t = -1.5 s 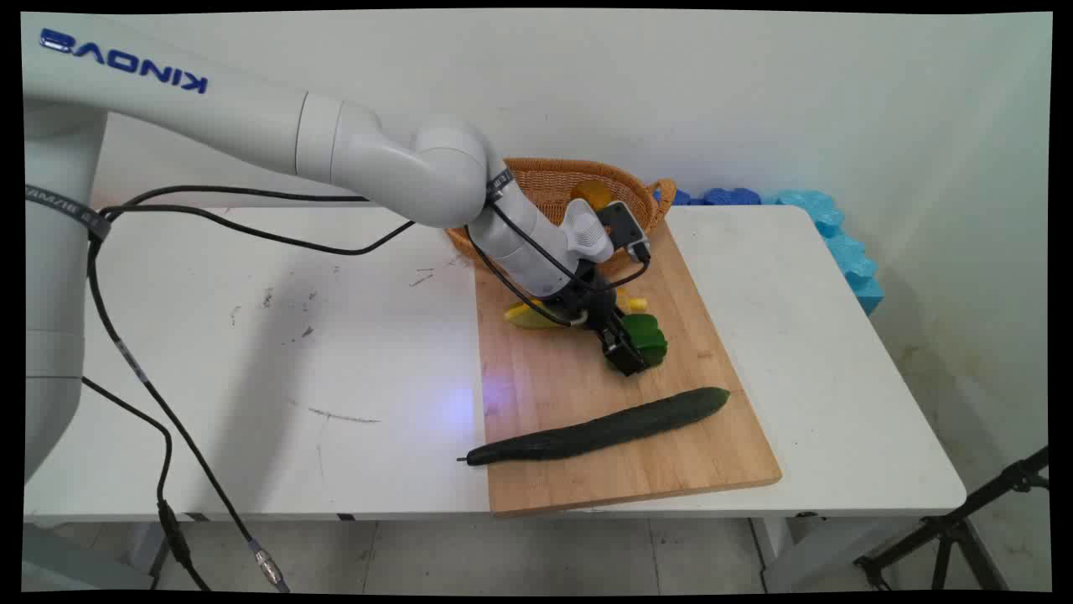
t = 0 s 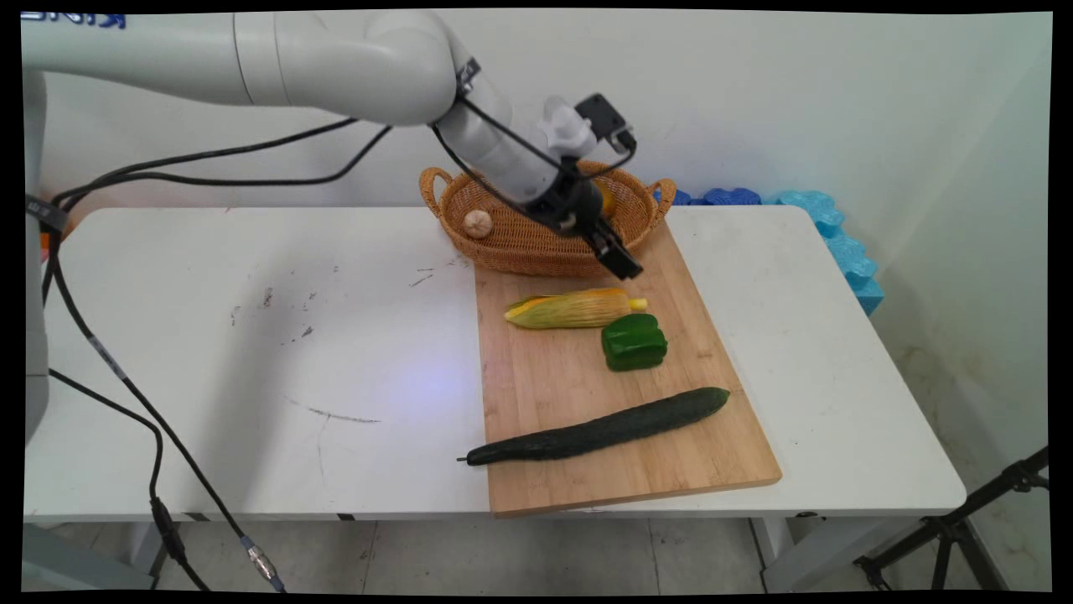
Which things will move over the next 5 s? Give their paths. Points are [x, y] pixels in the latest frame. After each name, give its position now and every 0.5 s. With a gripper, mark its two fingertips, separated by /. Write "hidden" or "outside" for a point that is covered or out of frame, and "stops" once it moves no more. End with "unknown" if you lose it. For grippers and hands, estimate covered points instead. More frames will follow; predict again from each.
brown potato: [593, 200] [593, 200] [593, 200] [593, 200] [593, 200] [593, 200] [594, 201] [594, 203] [592, 197] [587, 183] [582, 169]
black two-finger gripper: [634, 275]/[625, 248] [628, 239]/[619, 216] [623, 202]/[613, 184] [620, 187]/[602, 170] [620, 189]/[588, 174] [622, 196]/[580, 185] [624, 203]/[577, 198] [622, 207]/[576, 204] [618, 203]/[576, 198] [615, 192]/[579, 180] [611, 181]/[583, 165]

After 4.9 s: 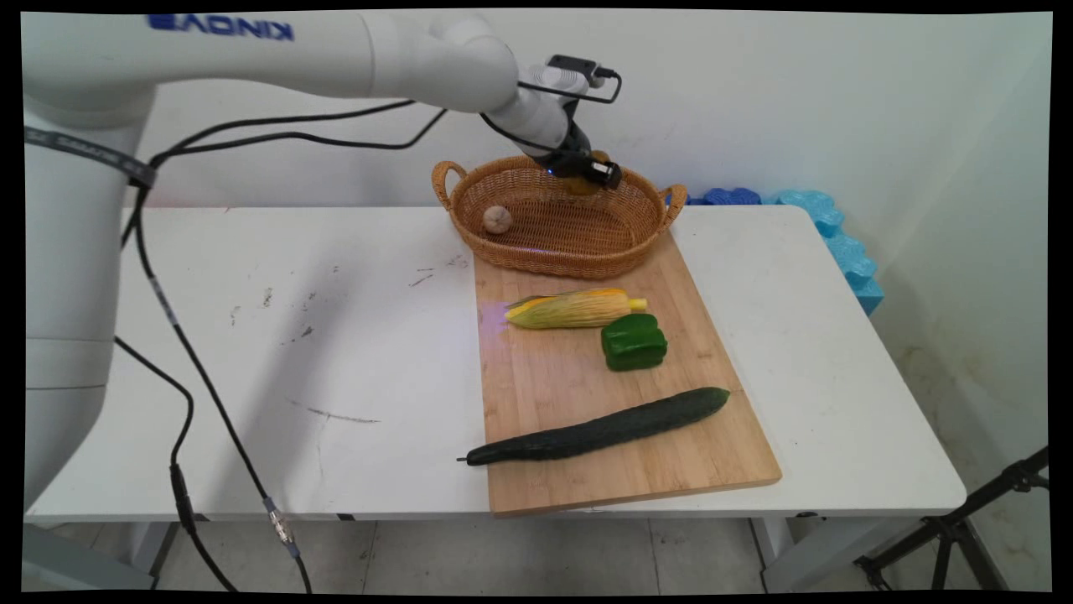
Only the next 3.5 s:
brown potato: [583, 173] [578, 162] [567, 178] [550, 224] [535, 272] [528, 316] [537, 334] [545, 351]
black two-finger gripper: [614, 183]/[582, 168] [604, 179]/[585, 159] [588, 201]/[578, 173] [567, 253]/[561, 218] [548, 304]/[545, 265] [539, 350]/[538, 307] [546, 369]/[543, 325] [552, 388]/[548, 342]

